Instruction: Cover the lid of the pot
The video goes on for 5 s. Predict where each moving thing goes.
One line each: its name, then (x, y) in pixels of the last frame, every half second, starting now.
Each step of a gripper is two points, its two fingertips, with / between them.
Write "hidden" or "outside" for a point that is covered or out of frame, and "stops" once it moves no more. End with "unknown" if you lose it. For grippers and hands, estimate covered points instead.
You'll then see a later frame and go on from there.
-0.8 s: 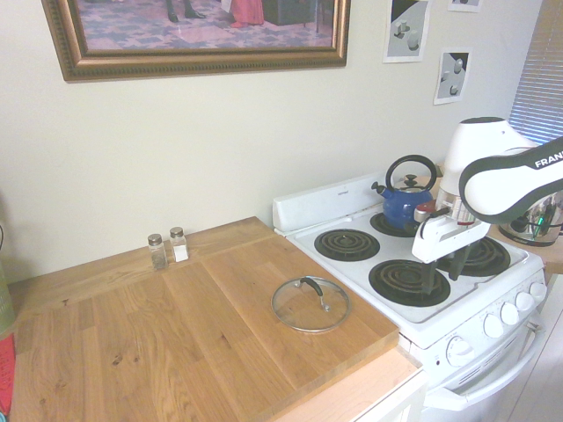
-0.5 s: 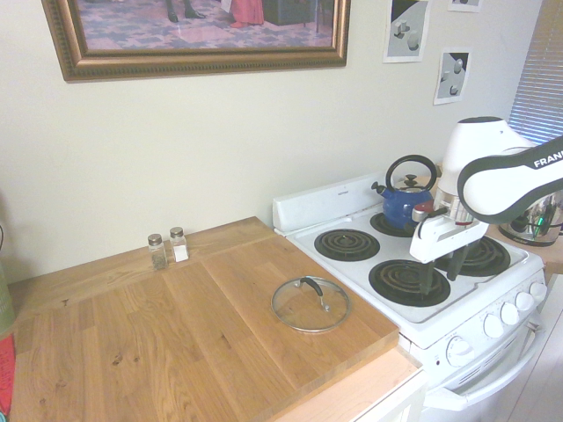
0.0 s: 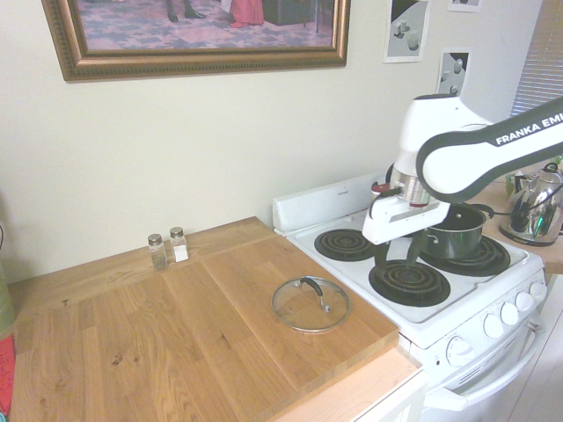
glass pot lid with black handle: (311, 303) (311, 303) (311, 303) (311, 303) (311, 303) (310, 304) (310, 300) (327, 274) (378, 214) (417, 187) (433, 184)
robot gripper: (381, 279)/(410, 266) (333, 271)/(365, 257) (315, 286)/(348, 271) (299, 302)/(332, 286) (298, 304)/(327, 290) (302, 301)/(318, 292) (307, 294)/(316, 289) (325, 266)/(334, 263) (377, 205)/(386, 203) (417, 178)/(426, 177) (433, 176)/(442, 175)

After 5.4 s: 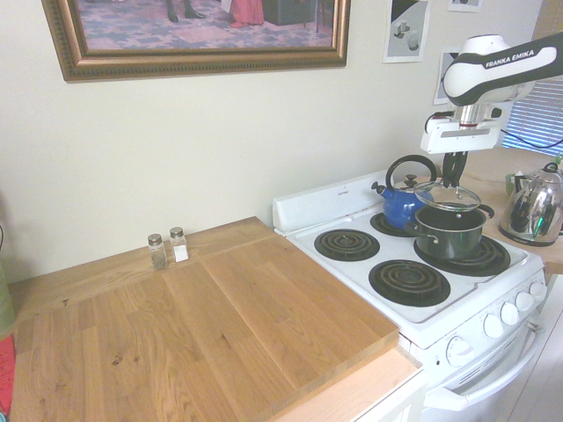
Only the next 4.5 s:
glass pot lid with black handle: (448, 195) (444, 204) (443, 207) (450, 214) (450, 214) (449, 211) (450, 210) (452, 215) stops
robot gripper: (446, 187)/(455, 186) (442, 197)/(451, 196) (441, 200)/(449, 198) (446, 207)/(454, 205) (447, 207)/(455, 206) (447, 204)/(456, 202) (448, 203)/(457, 201) (449, 208)/(457, 207) stops

